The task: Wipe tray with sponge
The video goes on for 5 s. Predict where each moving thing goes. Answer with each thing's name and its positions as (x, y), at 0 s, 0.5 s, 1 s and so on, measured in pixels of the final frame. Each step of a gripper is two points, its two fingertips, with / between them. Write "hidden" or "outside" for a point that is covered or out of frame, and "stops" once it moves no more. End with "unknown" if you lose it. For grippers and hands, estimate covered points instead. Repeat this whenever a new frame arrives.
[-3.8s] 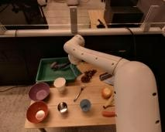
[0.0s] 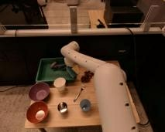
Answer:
blue-green sponge: (71, 72) (71, 73) (70, 72) (68, 72) (68, 72) (66, 72) (65, 73) (66, 73) (66, 73) (63, 73) (59, 73)
dark dish brush: (60, 66) (60, 66) (60, 66) (59, 66) (59, 66) (59, 66) (59, 66) (59, 65) (58, 64) (56, 64) (56, 64)
robot's right gripper: (69, 69)/(69, 69) (69, 70)/(68, 69) (69, 70)/(68, 69) (66, 69)/(66, 69) (66, 68)/(65, 68) (62, 69)/(61, 69) (61, 70)/(60, 69) (62, 70)/(61, 70) (61, 69)/(60, 69) (57, 70)/(56, 70) (55, 72)/(54, 72)

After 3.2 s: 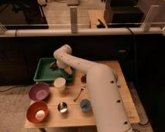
blue-green sponge: (65, 73) (67, 73) (66, 73) (61, 73) (60, 73) (64, 73) (67, 72) (62, 73) (58, 74) (60, 74) (65, 73)
dark dish brush: (59, 65) (59, 65) (57, 64) stops
robot's right gripper: (61, 70)/(60, 70) (62, 70)/(61, 69) (60, 69)/(59, 69) (55, 71)/(54, 71) (56, 72)/(55, 72) (61, 70)/(60, 70) (61, 68)/(61, 67) (56, 69)/(55, 69) (52, 72)/(51, 72) (55, 72)/(55, 72) (62, 70)/(61, 70)

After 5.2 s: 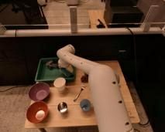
blue-green sponge: (67, 72) (62, 73) (57, 73) (56, 74) (57, 74) stops
robot's right gripper: (62, 70)/(61, 69) (60, 68)/(59, 68) (51, 71)/(50, 71) (50, 74)/(49, 74) (52, 74)/(51, 74) stops

